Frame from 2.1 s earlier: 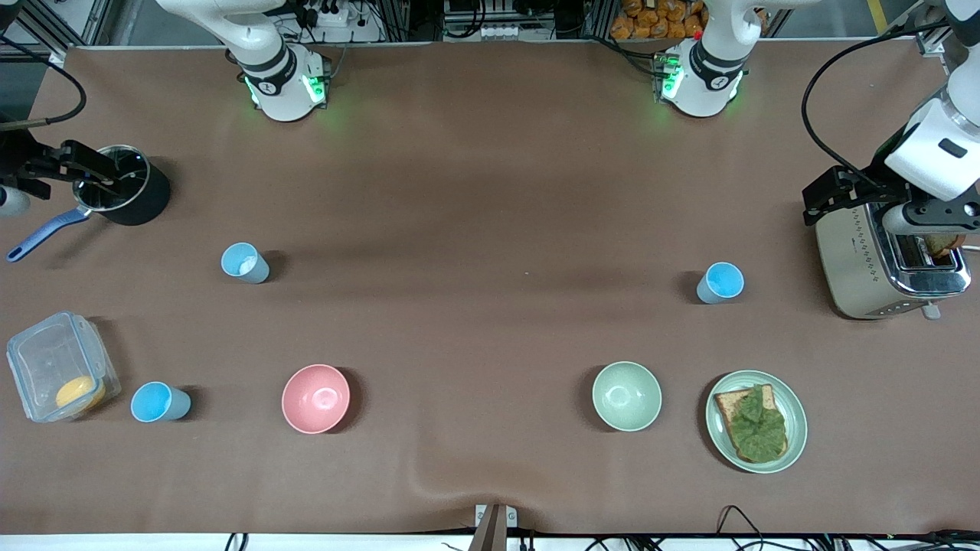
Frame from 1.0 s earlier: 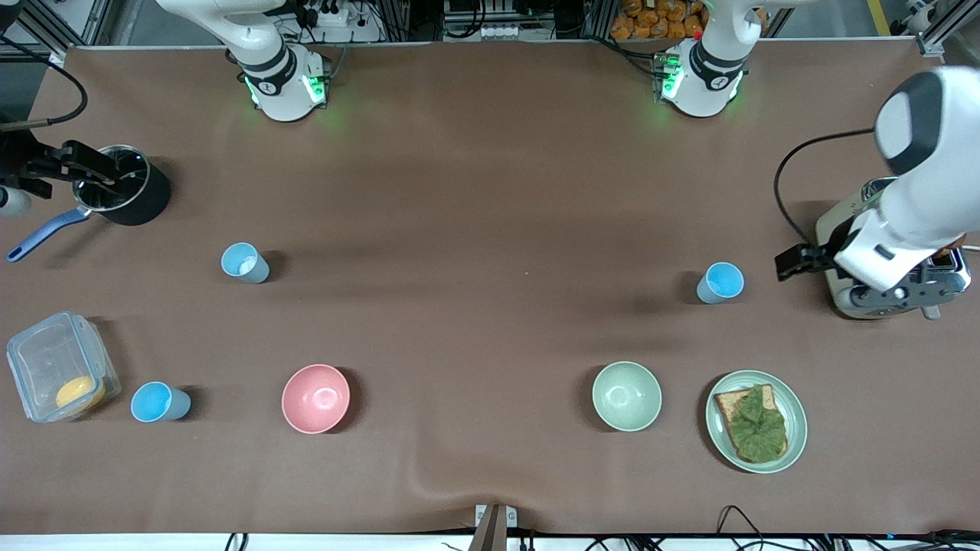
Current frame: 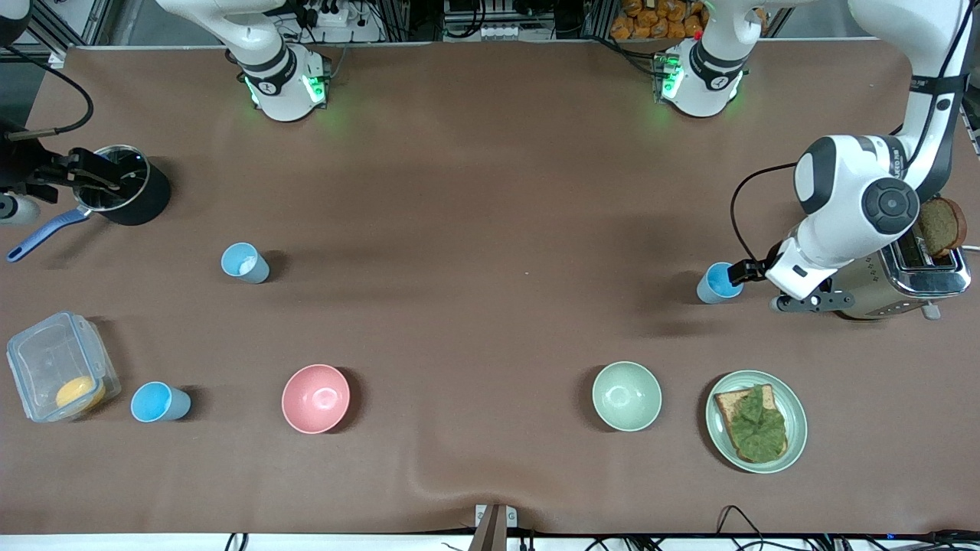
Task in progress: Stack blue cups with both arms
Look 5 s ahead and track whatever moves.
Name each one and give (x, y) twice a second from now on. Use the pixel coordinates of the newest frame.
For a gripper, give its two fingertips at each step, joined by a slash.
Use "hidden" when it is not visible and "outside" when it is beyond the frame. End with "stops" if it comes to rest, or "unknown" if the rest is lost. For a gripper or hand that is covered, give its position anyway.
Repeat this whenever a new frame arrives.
pale blue cup: (245, 263) (245, 263) (245, 263) (245, 263) (247, 263) (248, 265) (251, 264) (270, 261) (339, 256) (390, 252) (411, 251)
bright blue cup: (720, 283) (720, 283) (720, 283) (720, 283) (720, 284) (725, 289) (743, 293) (737, 286) (707, 278) (683, 275) (668, 274)
robot's left gripper: (734, 283)/(778, 280) (729, 284)/(772, 281) (723, 285)/(765, 283) (718, 284)/(757, 282) (728, 285)/(736, 284) (738, 293)/(739, 293) (760, 295)/(762, 295) (759, 289)/(760, 289) (728, 280)/(730, 280) (695, 273)/(697, 272) (674, 270)/(675, 270)
robot's right gripper: (60, 197)/(124, 193) (91, 213)/(151, 207) (183, 253)/(235, 245) (216, 256)/(261, 250) (234, 252)/(275, 248) (241, 252)/(281, 248) (257, 252)/(272, 251) (261, 250)/(262, 250) (344, 244)/(345, 244) (422, 240)/(422, 240) (433, 246)/(435, 246)

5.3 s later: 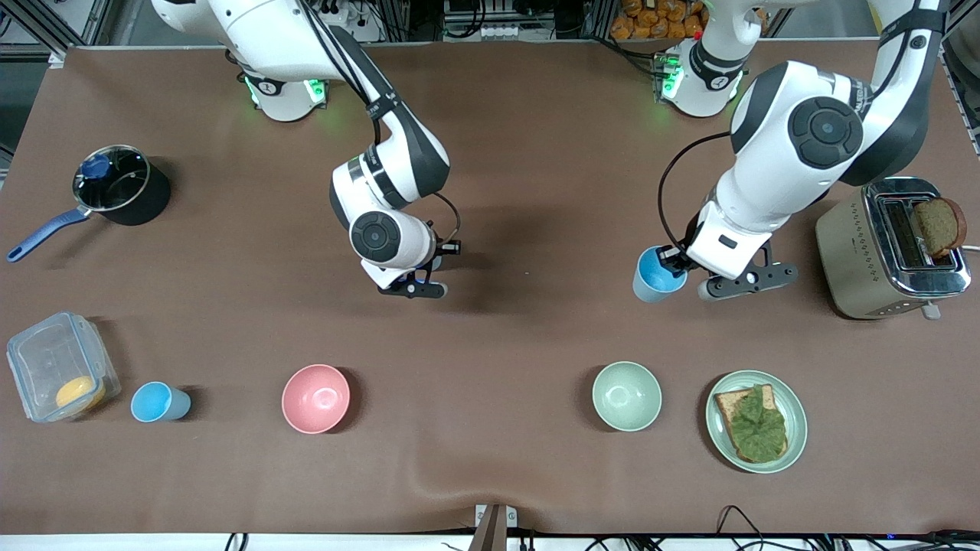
bright blue cup: (658, 274) (633, 244) (621, 231) (616, 227) (612, 222) (609, 219) (608, 217) (602, 213) (596, 210) (589, 208) (586, 207)
robot's left gripper: (674, 272)/(676, 272) (639, 235)/(640, 235) (636, 229)/(638, 229) (635, 220)/(637, 220) (635, 220)/(637, 219) (627, 215)/(628, 214) (625, 214)/(627, 213) (619, 210)/(621, 210) (613, 208)/(614, 207) (604, 204)/(605, 203) (603, 203)/(605, 203)
robot's right gripper: (426, 247)/(446, 248) (381, 248)/(425, 252) (302, 257)/(350, 265) (173, 248)/(225, 248) (85, 210)/(142, 215) (67, 207)/(126, 214) (67, 208)/(127, 215) (68, 210)/(128, 216) stops

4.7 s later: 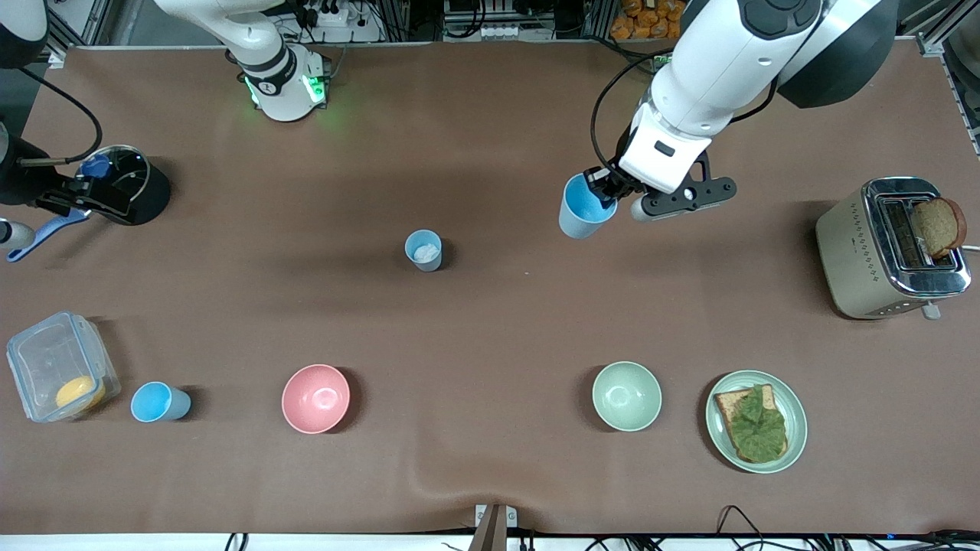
bright blue cup: (586, 207) (583, 208) (543, 221) (476, 242) (440, 243) (422, 236) stops
robot's left gripper: (603, 203)/(605, 203) (602, 204)/(604, 204) (560, 220)/(561, 220) (489, 246)/(491, 246) (452, 236)/(454, 236) (435, 231)/(436, 231) (436, 237)/(437, 237) (430, 237)/(437, 237) (439, 255)/(482, 251) (590, 269)/(648, 261) (765, 266)/(828, 258)

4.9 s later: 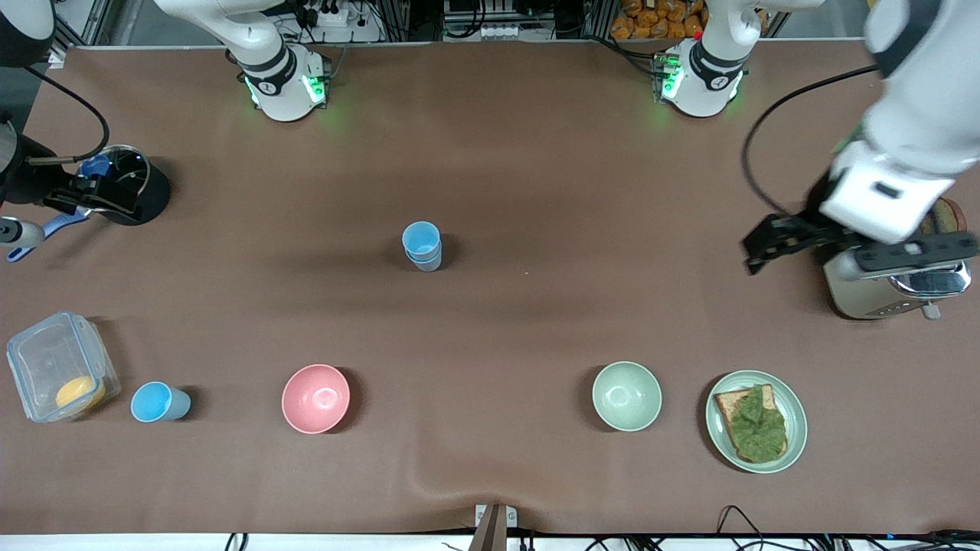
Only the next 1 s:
robot's left gripper: (748, 271)/(810, 262) (843, 243)/(910, 238) (855, 233)/(924, 230)

